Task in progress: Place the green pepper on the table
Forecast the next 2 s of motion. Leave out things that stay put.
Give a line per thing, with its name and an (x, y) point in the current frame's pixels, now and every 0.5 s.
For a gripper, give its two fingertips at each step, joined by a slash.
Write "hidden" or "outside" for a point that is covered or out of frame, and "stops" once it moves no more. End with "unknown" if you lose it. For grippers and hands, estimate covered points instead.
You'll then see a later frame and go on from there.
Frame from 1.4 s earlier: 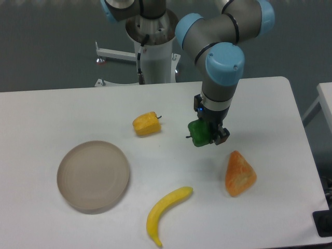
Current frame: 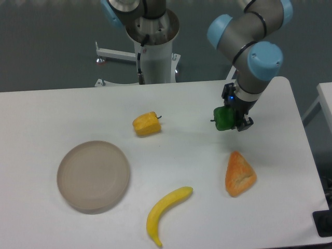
gripper: (232, 123)/(229, 117) (229, 121)/(227, 113) (229, 124)/(222, 102) (240, 130)/(230, 107) (224, 148)/(211, 124)

